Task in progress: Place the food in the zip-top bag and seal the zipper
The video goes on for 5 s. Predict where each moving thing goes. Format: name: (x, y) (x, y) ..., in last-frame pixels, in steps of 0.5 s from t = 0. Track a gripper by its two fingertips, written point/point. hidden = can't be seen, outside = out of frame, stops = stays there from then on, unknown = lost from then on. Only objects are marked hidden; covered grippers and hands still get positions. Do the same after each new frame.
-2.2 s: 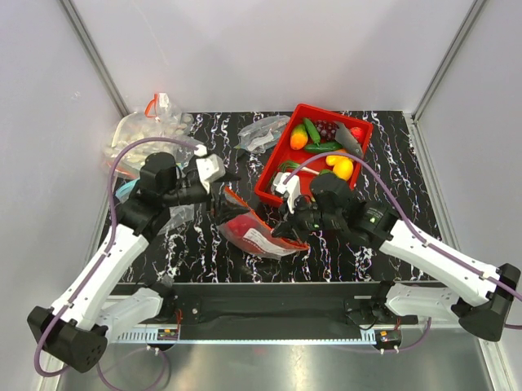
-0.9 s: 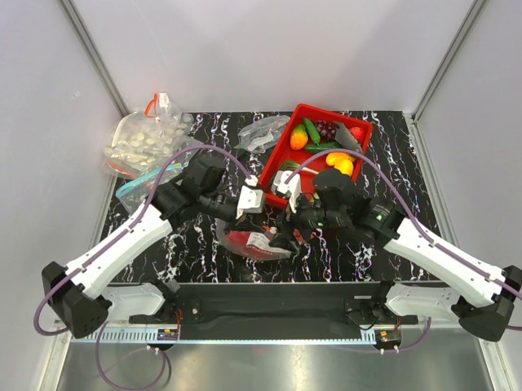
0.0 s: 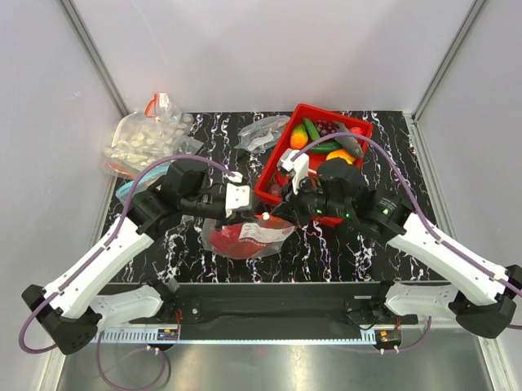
clear zip-top bag with orange zipper and toy food: (247, 236) (249, 233) (247, 239) (249, 231) (261, 223) (257, 225) (254, 224) (250, 227) (231, 241) (250, 227) (251, 227)
robot's left gripper: (258, 219)/(258, 219) (259, 218)/(259, 218) (260, 216)/(260, 216) (261, 215)/(261, 215) (261, 211)/(261, 211) stops
robot's right gripper: (273, 212)/(275, 211) (278, 209)/(278, 209) (277, 213)/(277, 213) (276, 192)/(276, 192) (278, 185)/(278, 185) (291, 171)/(291, 171) (283, 181)/(283, 181) (285, 174)/(285, 174) (282, 200)/(282, 200) (280, 194)/(282, 194) (270, 216)/(295, 199)

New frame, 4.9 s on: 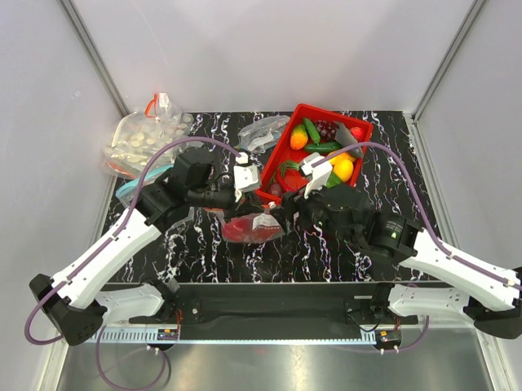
clear zip-top bag with orange zipper and toy food: (250, 225) (253, 238) (246, 235) (250, 244) (254, 252) (255, 255) (256, 251) (262, 250) (263, 245) (266, 243) (270, 236)
robot's left gripper: (264, 209)/(264, 209) (263, 212)/(263, 212) (257, 224)/(257, 224) (256, 237)/(256, 237) (253, 240)/(253, 240) (262, 224)/(256, 249) (267, 237)/(267, 238) (265, 231)/(265, 233) (264, 219)/(262, 237) (257, 214)/(257, 238) (254, 221)/(254, 221)
robot's right gripper: (272, 211)/(293, 197) (276, 218)/(297, 203) (275, 236)/(294, 209) (287, 256)/(290, 218) (280, 250)/(280, 249) (280, 251)/(280, 251) (279, 248)/(279, 248) (289, 245)/(289, 245) (285, 244)/(285, 244) (289, 243)/(289, 243) (294, 237)/(294, 237)

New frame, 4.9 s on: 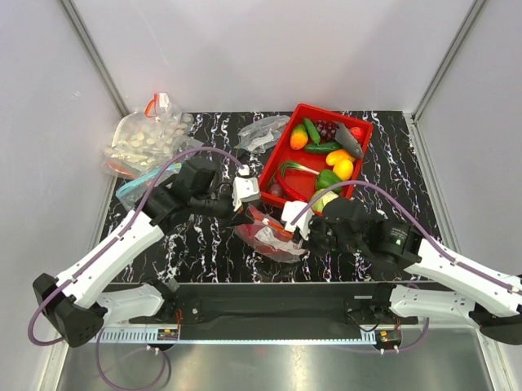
clear zip-top bag with orange zipper and toy food: (271, 237) (266, 227) (268, 217) (281, 220) (282, 217) (279, 216) (287, 214) (278, 220) (269, 228) stops
robot's left gripper: (254, 221)/(254, 221) (251, 213)/(252, 216) (221, 181)/(241, 208) (227, 219)/(245, 222) (239, 242)/(254, 236) (248, 256)/(262, 250) (267, 238)/(267, 238) (248, 215)/(248, 215) (242, 212)/(242, 212) (237, 212)/(237, 212) (233, 207)/(233, 207)
robot's right gripper: (294, 238)/(294, 238) (286, 239)/(286, 239) (293, 218)/(293, 218) (316, 222)/(316, 222) (320, 212)/(320, 212) (317, 208)/(317, 208) (320, 205)/(323, 207) (334, 208)/(334, 208) (316, 217)/(324, 217) (309, 224)/(322, 224) (310, 225)/(331, 219)

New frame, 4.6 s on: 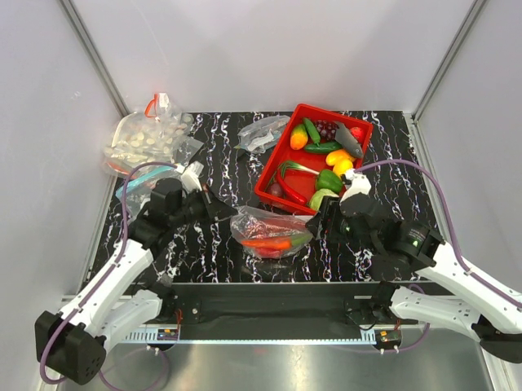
clear zip-top bag with orange zipper and toy food: (270, 232) (269, 229) (264, 227) (264, 227) (268, 230) (276, 243) (278, 245) (282, 240) (285, 241) (287, 244) (289, 247)
robot's left gripper: (237, 211)/(237, 211) (233, 207)/(233, 207) (229, 201)/(229, 201) (227, 199)/(227, 199) (226, 193)/(226, 193) (225, 190)/(226, 190) (217, 199)/(239, 207) (234, 230)/(253, 244) (251, 210)/(271, 229) (215, 163)/(243, 169) (245, 188)/(264, 190)
robot's right gripper: (307, 224)/(324, 224) (312, 224)/(332, 217) (301, 229)/(323, 211) (302, 220)/(302, 220) (299, 210)/(299, 210) (292, 221)/(292, 221) (285, 211)/(285, 211) (293, 202)/(293, 202) (301, 188)/(301, 188) (300, 191)/(300, 191) (301, 210)/(301, 210)

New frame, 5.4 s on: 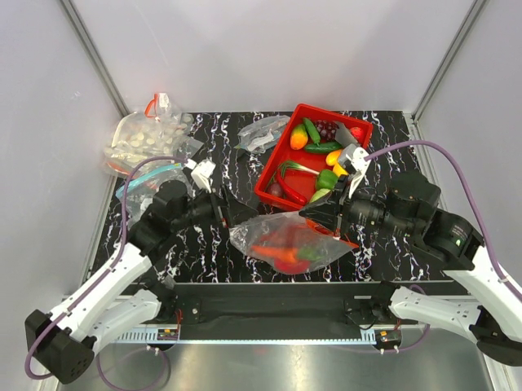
clear zip-top bag with orange zipper and toy food: (291, 242) (288, 245) (294, 238) (290, 242) (296, 238) (288, 234) (304, 246) (279, 212) (279, 192) (237, 182) (227, 180)
robot's left gripper: (241, 210)/(257, 212) (223, 208)/(243, 207) (221, 215)/(239, 213) (239, 217)/(248, 215) (238, 221)/(253, 219) (245, 217)/(245, 217) (228, 202)/(242, 200) (237, 212)/(255, 222) (240, 210)/(260, 225) (234, 206)/(256, 222) (233, 206)/(259, 219)
robot's right gripper: (301, 210)/(301, 210) (300, 208)/(300, 208) (301, 206)/(301, 206) (302, 205)/(302, 205) (304, 205)/(304, 205) (308, 203)/(308, 203) (309, 206)/(309, 206) (295, 175)/(295, 175) (267, 143)/(267, 143) (243, 141)/(243, 141) (230, 139)/(230, 139)

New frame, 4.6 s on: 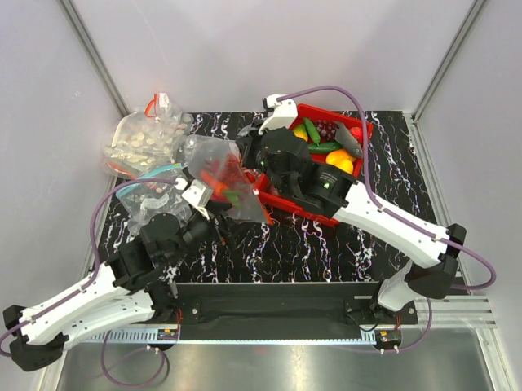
clear zip-top bag with orange zipper and toy food: (226, 180) (227, 180) (231, 181) (238, 185) (242, 193) (239, 192) (237, 191) (233, 201) (235, 207) (250, 218) (262, 240)
robot's left gripper: (232, 205)/(254, 221) (234, 205)/(259, 218) (234, 199)/(260, 212) (233, 195)/(261, 204) (218, 202)/(244, 209) (217, 204)/(244, 211) (221, 204)/(249, 208) (210, 209)/(238, 213) (203, 215)/(230, 216) (188, 206)/(217, 209) (214, 189)/(236, 216)
robot's right gripper: (240, 140)/(240, 140) (230, 139)/(230, 139) (225, 137)/(225, 137) (230, 135)/(230, 135) (235, 135)/(235, 135) (227, 139)/(227, 139) (227, 139)/(227, 139) (221, 155)/(221, 155) (224, 163)/(224, 163) (238, 174)/(238, 174) (257, 202)/(257, 202)

